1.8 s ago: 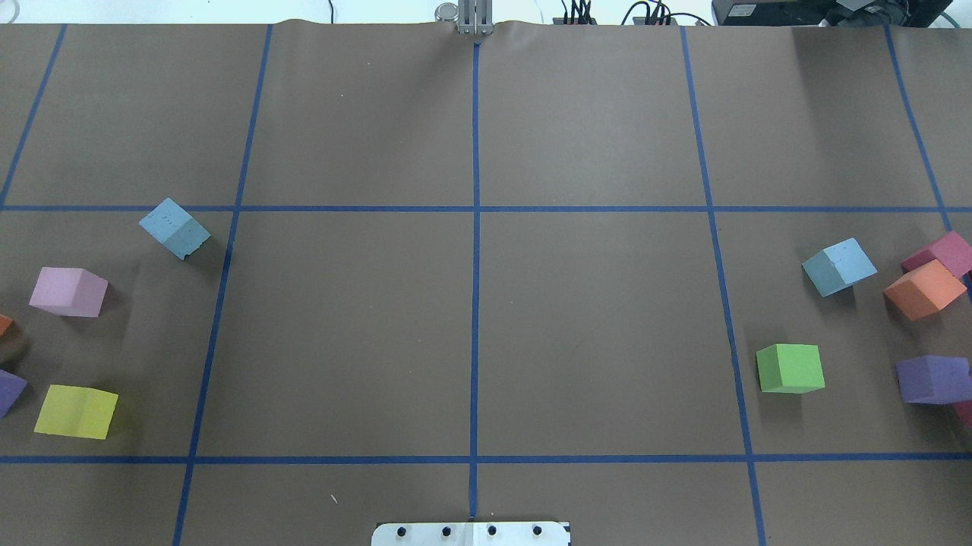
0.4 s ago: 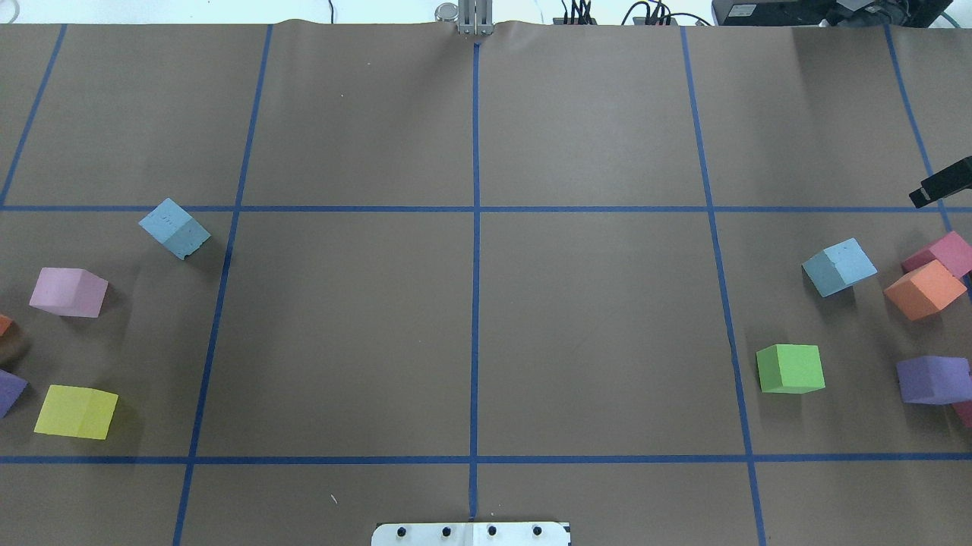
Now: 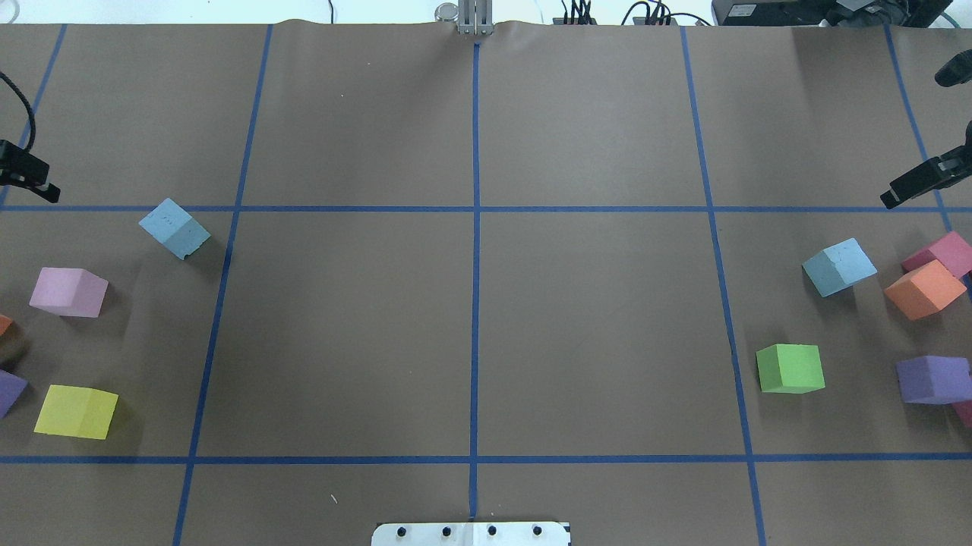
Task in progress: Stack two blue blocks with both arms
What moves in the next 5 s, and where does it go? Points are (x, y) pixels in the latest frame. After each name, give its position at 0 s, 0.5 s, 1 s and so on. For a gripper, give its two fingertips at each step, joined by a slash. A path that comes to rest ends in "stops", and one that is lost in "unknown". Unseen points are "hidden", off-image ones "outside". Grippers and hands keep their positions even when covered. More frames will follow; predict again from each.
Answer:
robot's left gripper: outside/(54, 198) (62, 198)/(120, 193) (99, 198)/(153, 202) (121, 200)/(174, 212) (131, 193)/(182, 208) stops
robot's right gripper: (886, 203)/(938, 182) (859, 211)/(911, 193) (853, 219)/(903, 202) (843, 225)/(894, 209) (836, 237)/(886, 221) (831, 258)/(880, 243) (819, 264)/(867, 248) (826, 270)/(872, 254) (826, 273)/(870, 257) (820, 272)/(859, 258) (815, 269)/(847, 257)

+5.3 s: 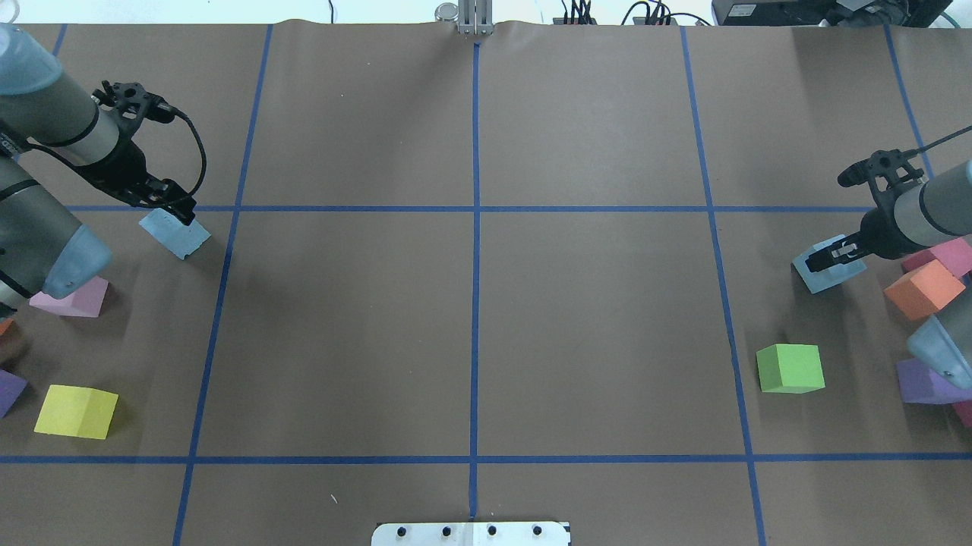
light blue block: (175, 229) (175, 229) (175, 229) (175, 229) (180, 235) (185, 233) (200, 206) (234, 180) (248, 172) (254, 169) (288, 165)
light blue block: (829, 264) (810, 243) (781, 222) (702, 220) (644, 217) (570, 214) (509, 220) (479, 245) (474, 272) stops
robot's left gripper: (140, 203)/(188, 221) (146, 206)/(193, 224) (147, 206)/(194, 225) (154, 212)/(200, 232) (162, 220)/(204, 238) (171, 223)/(197, 234) (189, 196)/(219, 199) (219, 176)/(251, 173) (232, 167)/(265, 162) (239, 164)/(271, 158) (272, 162)/(304, 155)
robot's right gripper: (810, 265)/(840, 254) (790, 243)/(821, 232) (762, 219)/(796, 209) (684, 214)/(719, 209) (624, 210)/(661, 208) (551, 203)/(589, 205) (489, 206)/(526, 209) (463, 235)/(499, 236) (457, 268)/(494, 268) (454, 265)/(504, 264) (456, 224)/(513, 226)

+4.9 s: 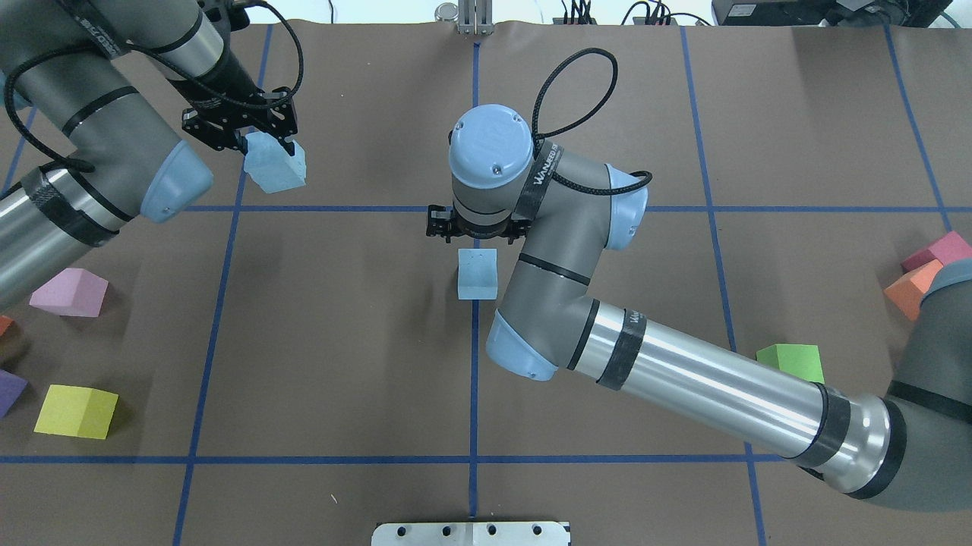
light blue block: (275, 164) (331, 171) (403, 188) (444, 216) (468, 238) (473, 256) stops
robot's left gripper: (259, 160)/(292, 153) (313, 164)/(346, 157) (386, 182)/(419, 175) (424, 211)/(457, 206) (448, 233)/(481, 228) (455, 249)/(487, 245) (454, 252)/(487, 248) (440, 248)/(499, 242) (443, 235)/(504, 228) (372, 187)/(436, 181) (205, 125)/(270, 133)
robot's right gripper: (452, 237)/(508, 238) (495, 192)/(553, 195) (551, 160)/(609, 161) (579, 143)/(637, 142) (584, 140)/(641, 138) (589, 139)/(647, 138) (591, 140)/(649, 139) (592, 140)/(649, 140) (592, 142)/(649, 139) (619, 126)/(675, 120) (763, 71)/(822, 72)

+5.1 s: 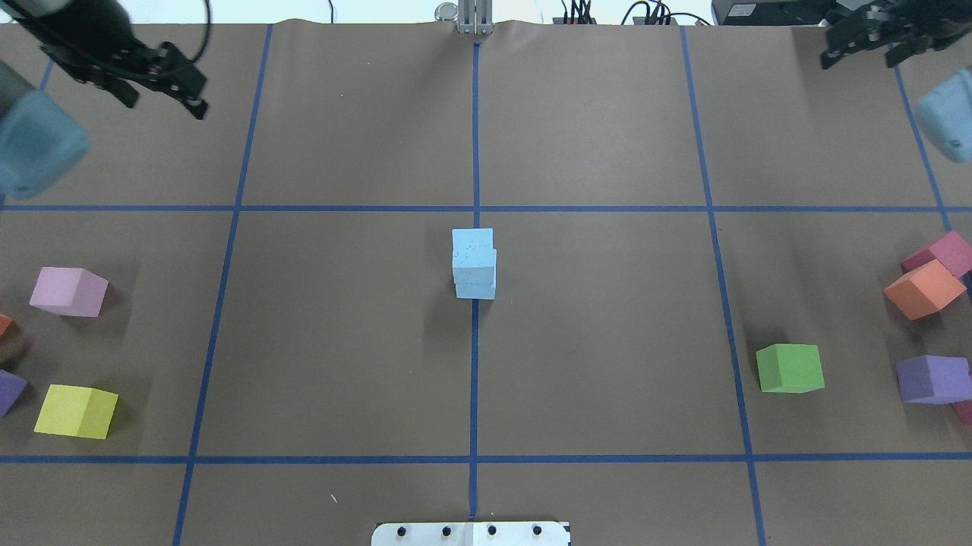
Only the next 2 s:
robot's left gripper: (142, 106)/(206, 117) outside outside outside outside
robot's right gripper: (818, 65)/(879, 63) (961, 127)/outside outside outside outside

